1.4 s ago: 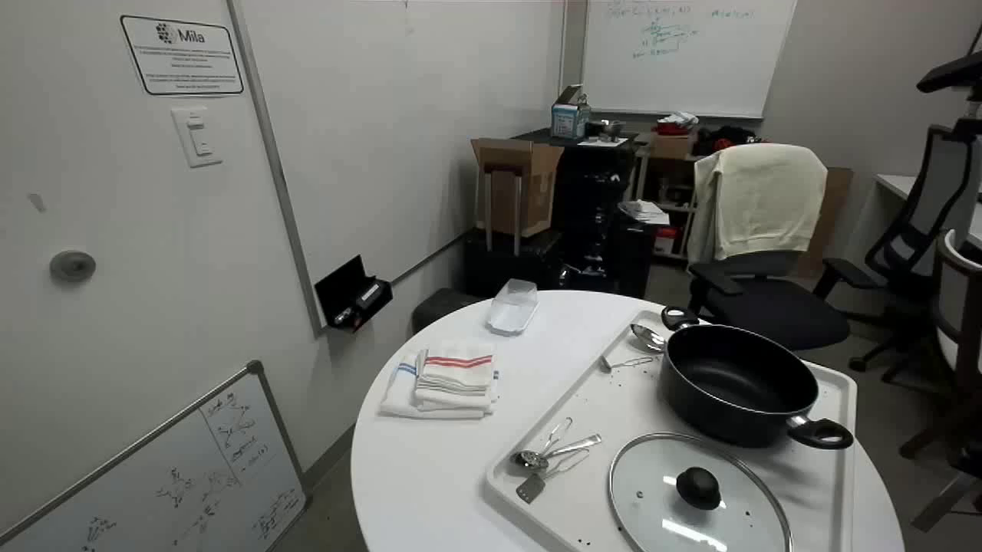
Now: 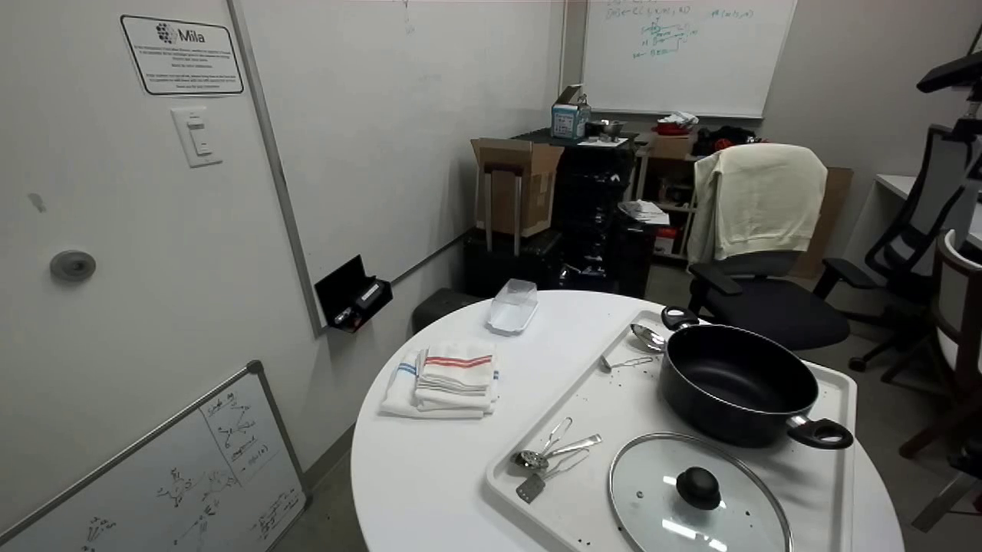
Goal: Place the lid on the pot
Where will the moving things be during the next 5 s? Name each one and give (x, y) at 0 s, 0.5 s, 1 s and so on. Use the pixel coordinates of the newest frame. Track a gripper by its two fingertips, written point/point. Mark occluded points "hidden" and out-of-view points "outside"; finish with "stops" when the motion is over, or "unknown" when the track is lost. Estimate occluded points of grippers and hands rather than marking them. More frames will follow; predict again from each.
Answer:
glass lid with black knob: (700, 501) (700, 501) (700, 501) (700, 501) (700, 501) (700, 501) (700, 501) (700, 500) (702, 498) (705, 491) (714, 476)
gripper: outside/(972, 186) (868, 274)/(832, 287) (813, 344)/(774, 367) (771, 388)/(730, 415) (739, 426)/(697, 456) (726, 453)/(684, 485) (719, 463)/(676, 494) (705, 473)/(679, 492) (702, 473)/(680, 489) (709, 460)/(687, 477) (718, 438)/(697, 455)

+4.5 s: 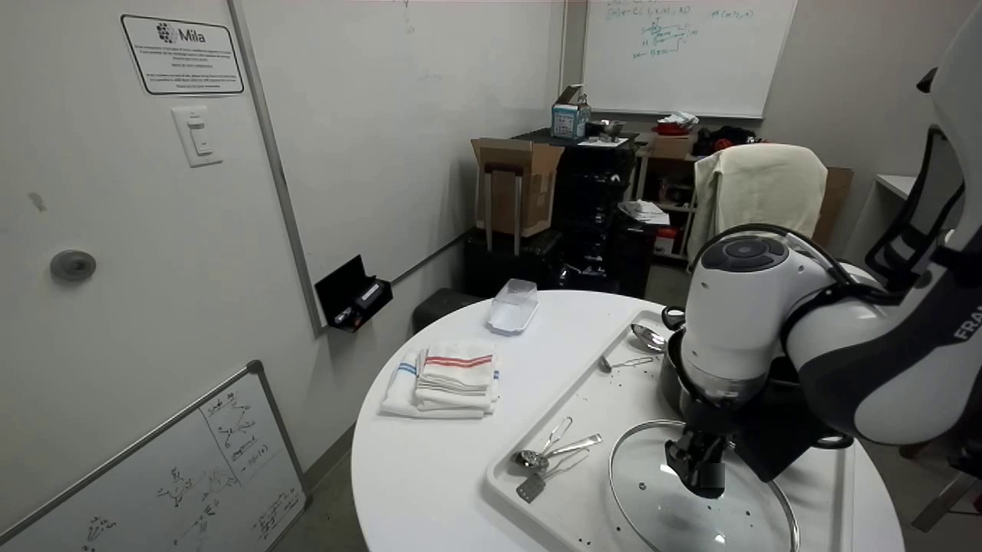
glass lid with black knob: (704, 492) (714, 477) (721, 463) (730, 426) (746, 388) (762, 366) (761, 357) (753, 356) (745, 360) stops
gripper: (708, 462)/(686, 479) (717, 439)/(696, 456) (726, 419)/(705, 436) (736, 387)/(714, 401) (755, 357)/(731, 367) (775, 337)/(750, 344) (776, 326)/(750, 332) (765, 331)/(739, 336) (757, 336)/(731, 340) stops

